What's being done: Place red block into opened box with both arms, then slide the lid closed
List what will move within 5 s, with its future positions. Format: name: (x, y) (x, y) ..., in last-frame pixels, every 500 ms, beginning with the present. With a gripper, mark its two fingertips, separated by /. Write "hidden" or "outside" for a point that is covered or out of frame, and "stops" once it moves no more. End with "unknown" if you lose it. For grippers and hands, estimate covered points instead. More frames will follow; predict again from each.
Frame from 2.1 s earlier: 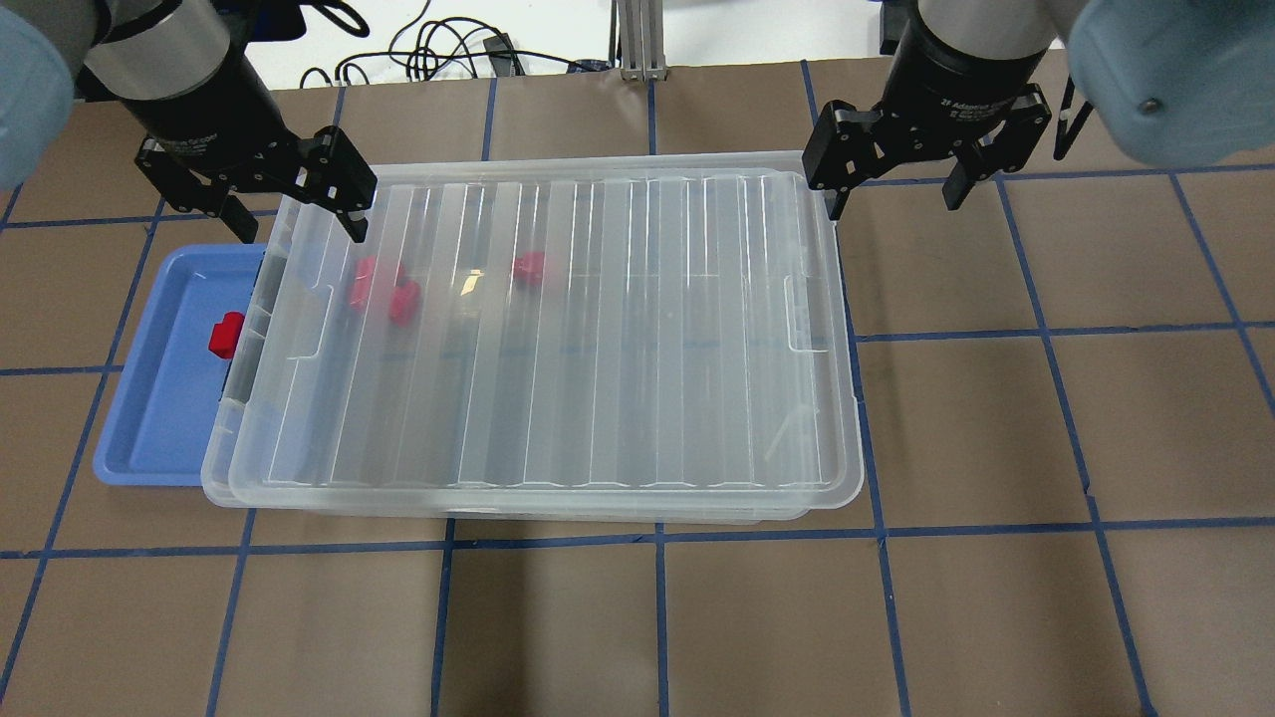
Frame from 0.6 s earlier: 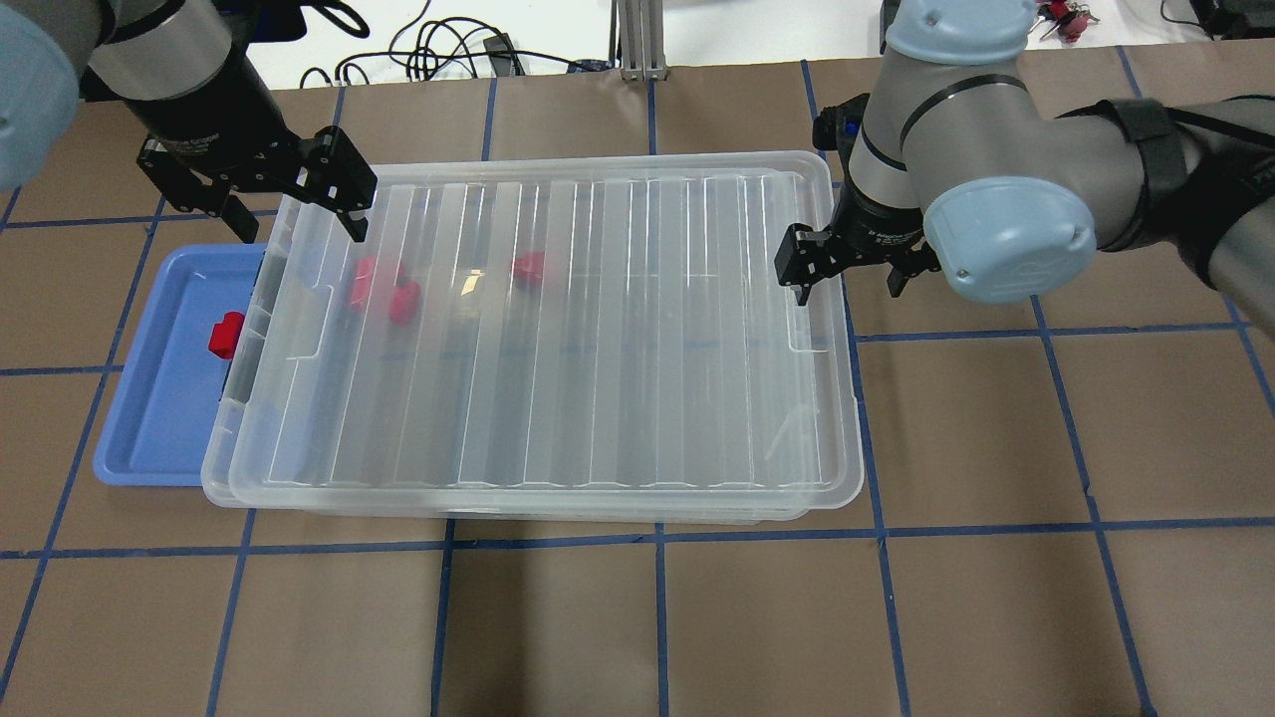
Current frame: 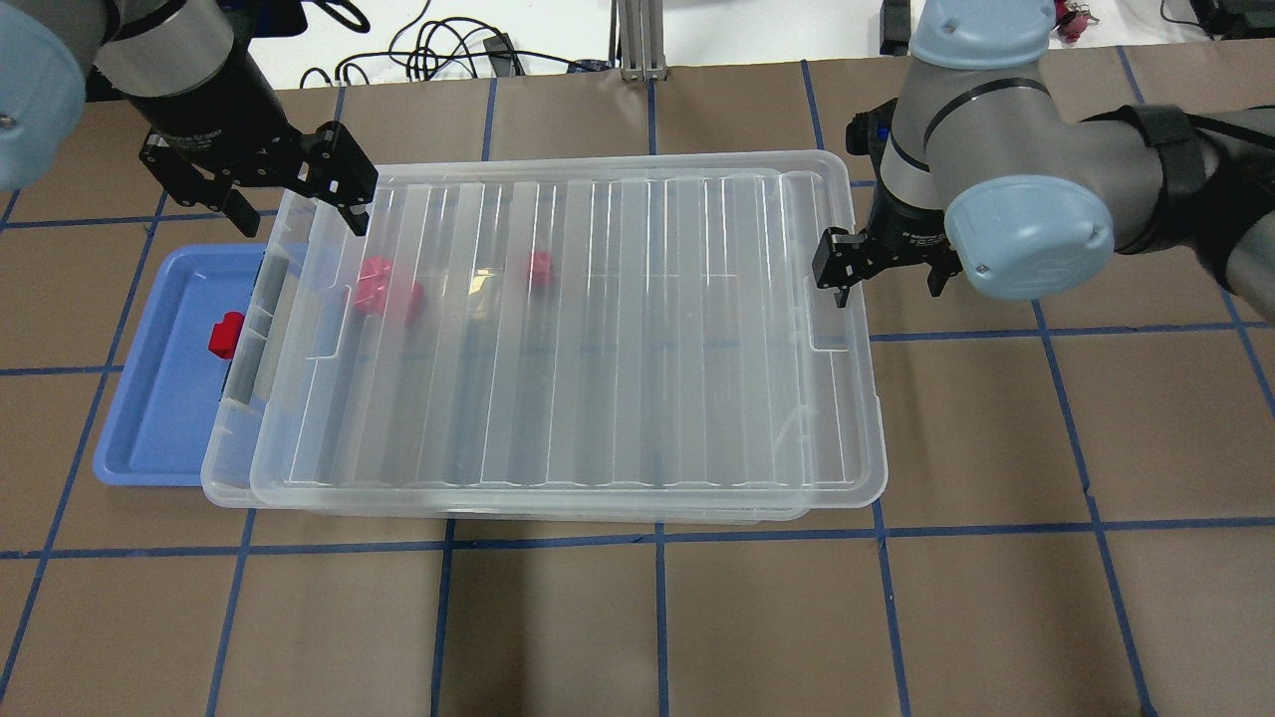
clear plastic lid: (576, 329) (610, 327) (672, 326) (712, 325) (739, 325) (749, 325) stops
red block: (227, 335) (227, 335) (227, 335) (227, 335) (227, 335) (227, 335) (227, 335) (227, 335) (209, 306) (175, 254) (141, 201)
robot's left gripper: (259, 229)/(359, 227) (253, 227)/(353, 225) (163, 228)/(260, 220) (102, 240)/(189, 239) (101, 273)/(178, 271) (140, 297)/(207, 296) (171, 313)/(232, 314) (192, 331)/(249, 331) (212, 338)/(239, 339) (181, 293)/(205, 294) (118, 205)/(145, 206)
robot's right gripper: (839, 294)/(924, 285) (889, 290)/(976, 278) (931, 286)/(1019, 271) (968, 283)/(1059, 266) (1000, 282)/(1093, 266) (1005, 282)/(1098, 267) (1007, 285)/(1100, 269) (1004, 273)/(1098, 257) (956, 209)/(1059, 203) (912, 191)/(1021, 190) (906, 194)/(1014, 193)

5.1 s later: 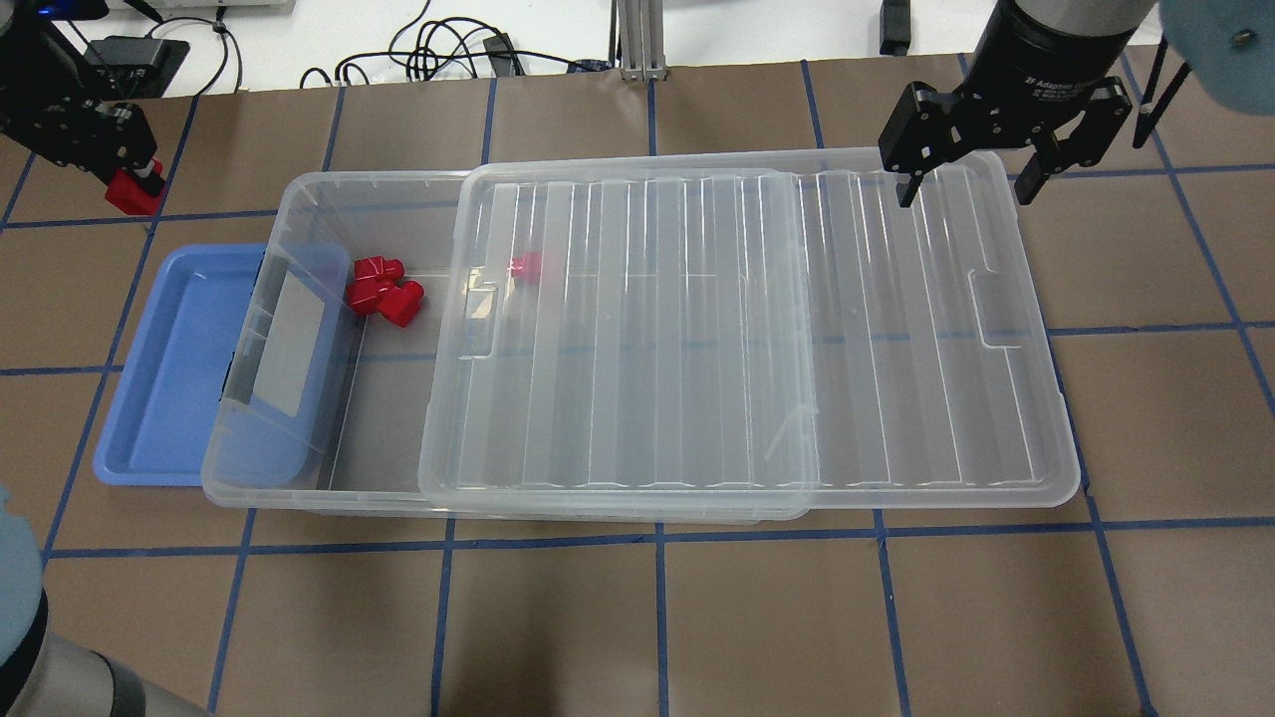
red block: (133, 189) (236, 223) (333, 258) (341, 298) (349, 324) (358, 339) (373, 360) (382, 372) stops
robot's left gripper: (129, 191)/(157, 191) (264, 188)/(296, 187) (323, 259)/(354, 257) (338, 300)/(366, 299) (342, 327)/(369, 327) (356, 348)/(381, 348) (367, 366)/(392, 366) (355, 367)/(399, 366) (315, 327)/(386, 326) (256, 250)/(340, 245) (249, 225)/(346, 217)
robot's right gripper: (906, 195)/(1014, 193) (906, 190)/(1014, 188) (907, 188)/(1015, 186) (907, 187)/(1015, 186) (907, 191)/(1015, 189) (907, 192)/(1015, 191) (907, 193)/(1015, 192) (907, 193)/(1015, 191) (915, 188)/(1023, 184) (919, 188)/(1027, 183) (988, 200)/(1093, 189)

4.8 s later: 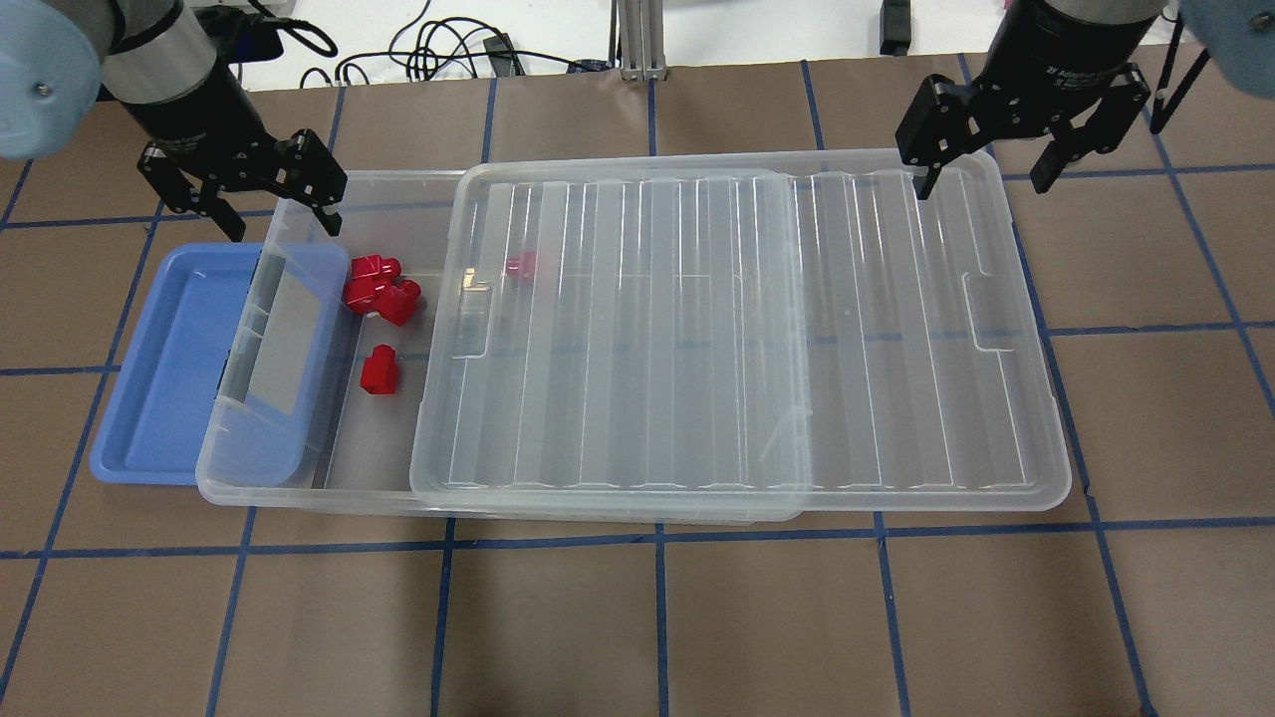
clear plastic lid: (743, 329) (743, 329) (731, 328) (711, 327) (672, 327) (605, 330) (565, 331) (556, 331) stops
robot's left gripper: (239, 227)/(332, 220) (280, 239)/(382, 230) (271, 282)/(374, 275) (256, 271)/(361, 263) (240, 261)/(345, 251) (253, 262)/(356, 253) stops
robot's right gripper: (943, 189)/(1049, 182) (1070, 253)/(1167, 240) (1057, 315)/(1146, 305) (1024, 317)/(1110, 311) (965, 310)/(1050, 302) (883, 301)/(966, 295) (860, 302)/(943, 295) (850, 306)/(933, 298) (858, 272)/(944, 263) (891, 216)/(993, 206) (889, 213)/(995, 202)

